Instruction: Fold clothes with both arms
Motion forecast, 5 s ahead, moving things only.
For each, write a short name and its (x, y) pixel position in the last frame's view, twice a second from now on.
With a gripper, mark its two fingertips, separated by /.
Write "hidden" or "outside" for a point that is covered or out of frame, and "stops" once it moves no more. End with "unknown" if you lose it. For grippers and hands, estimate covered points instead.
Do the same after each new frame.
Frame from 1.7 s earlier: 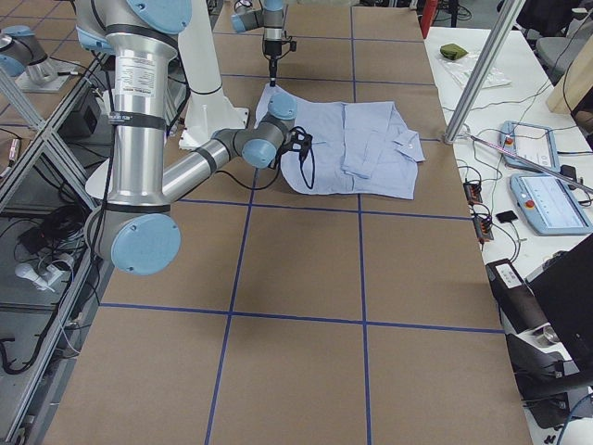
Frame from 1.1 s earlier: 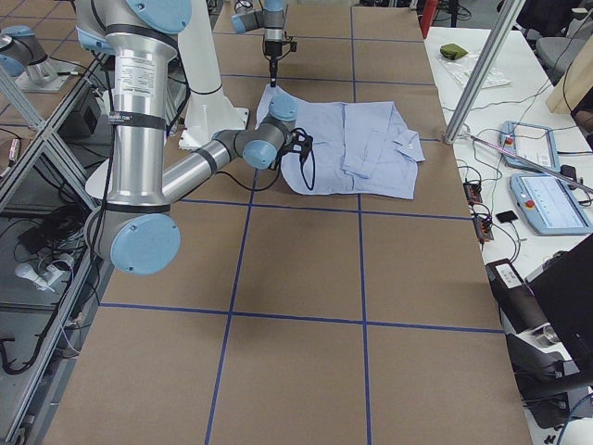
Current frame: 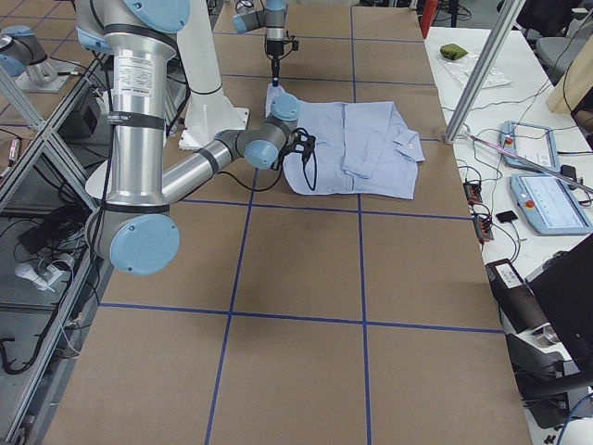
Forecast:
light blue shirt: (343, 147) (338, 144) (333, 140) (325, 137) (315, 135) (306, 133) (310, 134) (322, 136) (327, 137) stops
robot's left gripper: (276, 87)/(276, 87) (274, 81)/(274, 81) (268, 75)/(268, 75) (257, 65)/(257, 65) (247, 57)/(247, 57) (245, 57)/(245, 57) (265, 64)/(265, 64) (295, 71)/(295, 71) (320, 73)/(320, 73) (333, 77)/(333, 77) (344, 80)/(344, 80)
robot's right gripper: (280, 164)/(280, 165) (284, 153)/(284, 154) (276, 141)/(276, 142) (258, 143)/(258, 143) (242, 141)/(242, 142) (245, 146)/(245, 147) (275, 150)/(275, 151) (315, 155)/(315, 156) (348, 157)/(348, 158) (363, 162)/(362, 163) (367, 166)/(367, 166)

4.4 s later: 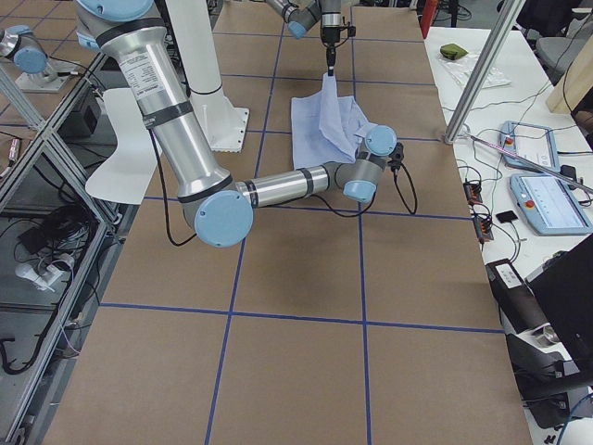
light blue shirt: (329, 137) (331, 138) (333, 139) (335, 140) (336, 142) (336, 143) (336, 143) (336, 143) (336, 143) (335, 143) (317, 149)
robot's left gripper: (331, 77)/(331, 77) (342, 78)/(342, 78) (349, 84)/(349, 84) (351, 86)/(351, 87) (354, 80)/(357, 84) (357, 74)/(361, 78) stops
robot's right gripper: (360, 162)/(359, 163) (367, 164)/(367, 165) (368, 167)/(367, 167) (371, 167)/(370, 171) (377, 157)/(372, 177) (356, 157)/(352, 179) (320, 169)/(316, 190) (311, 174)/(307, 194) (309, 179)/(306, 190) (307, 182)/(307, 182) (282, 177)/(282, 178)

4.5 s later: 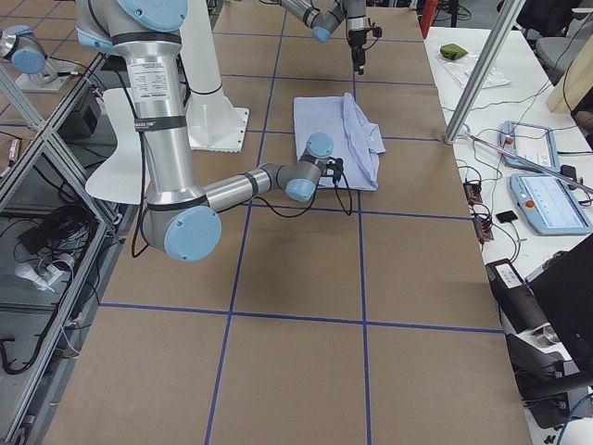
light blue shirt: (335, 143) (317, 149) (298, 155) (279, 161) stops
robot's left gripper: (357, 72)/(361, 75) (357, 71)/(361, 75) (357, 71)/(361, 74) (357, 71)/(361, 74) (347, 70)/(349, 72) (316, 83)/(320, 85) (291, 102)/(299, 106) (283, 107)/(290, 113) (281, 109)/(287, 115) stops
robot's right gripper: (307, 182)/(307, 182) (281, 177)/(281, 177) (241, 168)/(241, 168) (216, 166)/(216, 166) (235, 157)/(229, 171) (270, 142)/(263, 165) (289, 134)/(282, 158) (291, 131)/(284, 156) stops

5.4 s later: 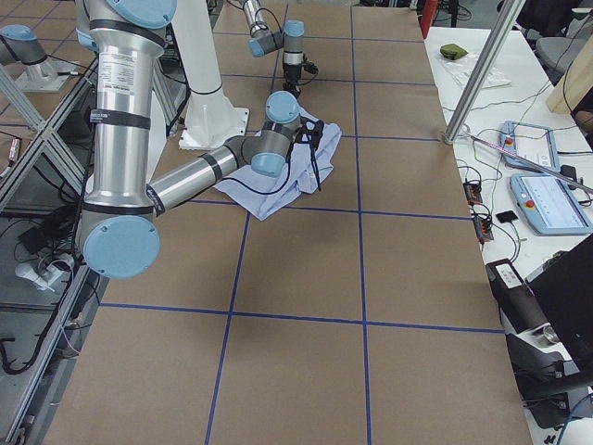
light blue shirt: (281, 159) (301, 150) (321, 140) (328, 138) (331, 138) stops
robot's left gripper: (295, 108)/(295, 108) (334, 98)/(334, 98) (368, 101)/(368, 101) (388, 108)/(388, 108) (389, 108)/(390, 109) (377, 97)/(384, 100) (357, 77)/(361, 79) (343, 65)/(345, 66) (340, 64)/(342, 65) stops
robot's right gripper: (296, 131)/(290, 156) (302, 131)/(294, 156) (306, 131)/(299, 156) (308, 132)/(301, 157) (309, 136)/(302, 162) (318, 144)/(314, 168) (332, 132)/(331, 149) (339, 132)/(341, 146) (339, 137)/(341, 149) (335, 143)/(338, 155) (332, 148)/(334, 159)

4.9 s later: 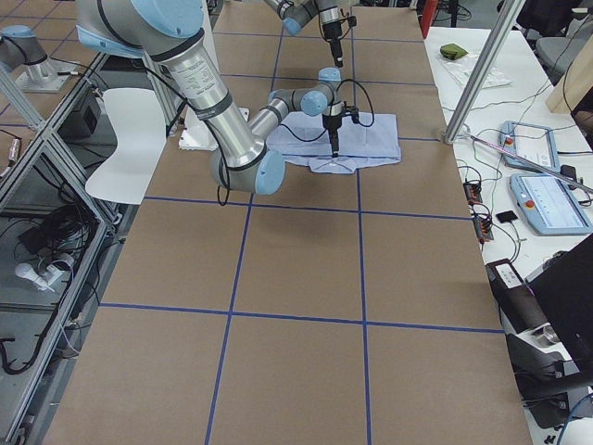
robot's left gripper: (338, 67)/(340, 68) (336, 69)/(338, 70) (331, 75)/(334, 76) (330, 75)/(333, 76) (321, 81)/(324, 82) (297, 97)/(301, 101) (284, 103)/(288, 110) (283, 106)/(285, 112) (281, 108)/(283, 113) stops
robot's right gripper: (333, 147)/(335, 158) (332, 152)/(335, 163) (335, 164)/(339, 175) (333, 164)/(337, 177) (322, 150)/(326, 164) (307, 135)/(308, 152) (296, 129)/(295, 147) stops

